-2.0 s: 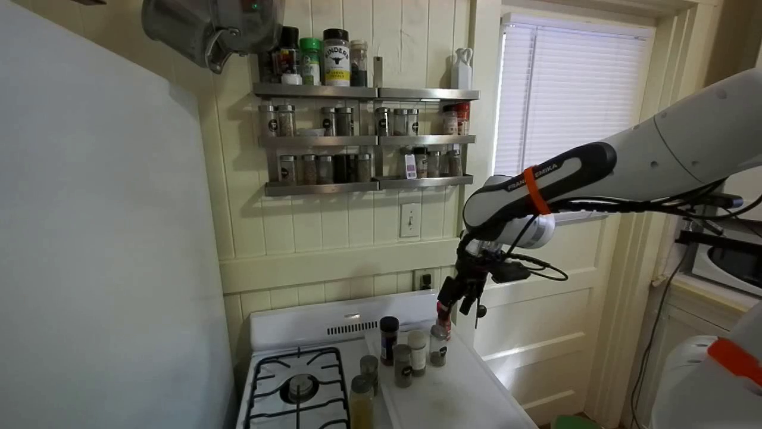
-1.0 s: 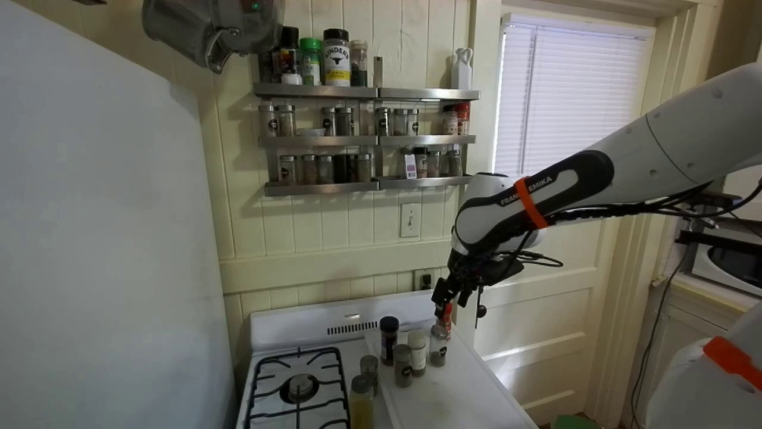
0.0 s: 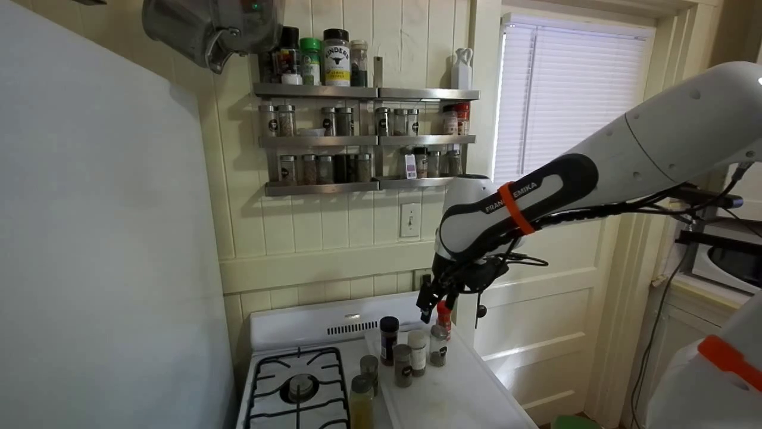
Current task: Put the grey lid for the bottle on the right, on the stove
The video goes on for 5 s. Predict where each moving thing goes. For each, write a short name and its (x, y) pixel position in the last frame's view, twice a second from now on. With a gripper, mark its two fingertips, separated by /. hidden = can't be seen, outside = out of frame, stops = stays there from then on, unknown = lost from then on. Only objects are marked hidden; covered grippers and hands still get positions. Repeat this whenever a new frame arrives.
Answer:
gripper: (448, 309)/(426, 322) (438, 315)/(417, 330) (432, 320)/(412, 336) (438, 317)/(418, 332) (450, 314)/(431, 327) (454, 318)/(438, 329) (455, 320)/(441, 332) (455, 326)/(444, 336) (453, 326)/(443, 335) stops

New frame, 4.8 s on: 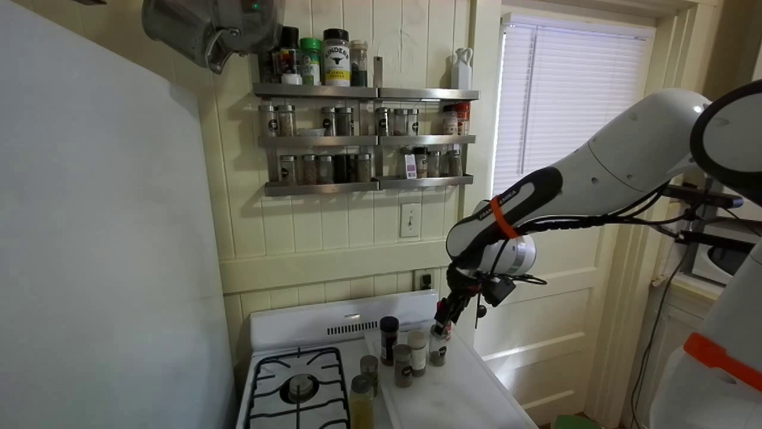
gripper: (452, 322)/(439, 334) (448, 324)/(436, 335) (443, 330)/(436, 337) (442, 330)/(434, 337) stops

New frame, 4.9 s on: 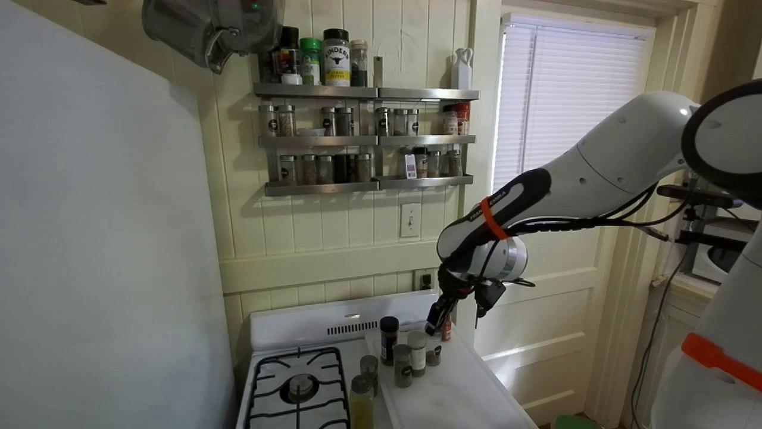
round grey lid: (432, 329) (432, 329) (431, 327) (431, 324) (430, 324) (441, 349) (453, 361) (463, 360) (473, 363) (475, 366) (477, 367)
gripper: (437, 327)/(430, 334) (437, 327)/(430, 334) (437, 325)/(430, 332) (436, 322)/(429, 329) (434, 319)/(427, 327) (443, 345)/(437, 355) (457, 359)/(451, 369) (465, 353)/(459, 364) (477, 358)/(470, 368) (479, 361)/(472, 371) (483, 353)/(469, 372)

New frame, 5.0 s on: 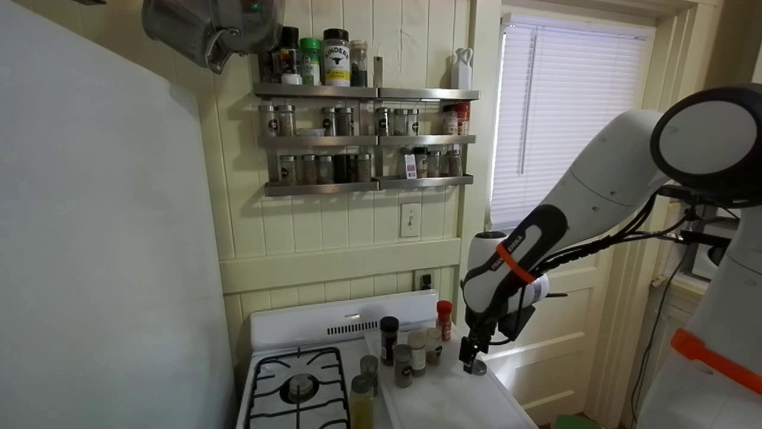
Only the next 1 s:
gripper: (483, 353)/(469, 372) (477, 341)/(463, 359) (478, 330)/(462, 347)

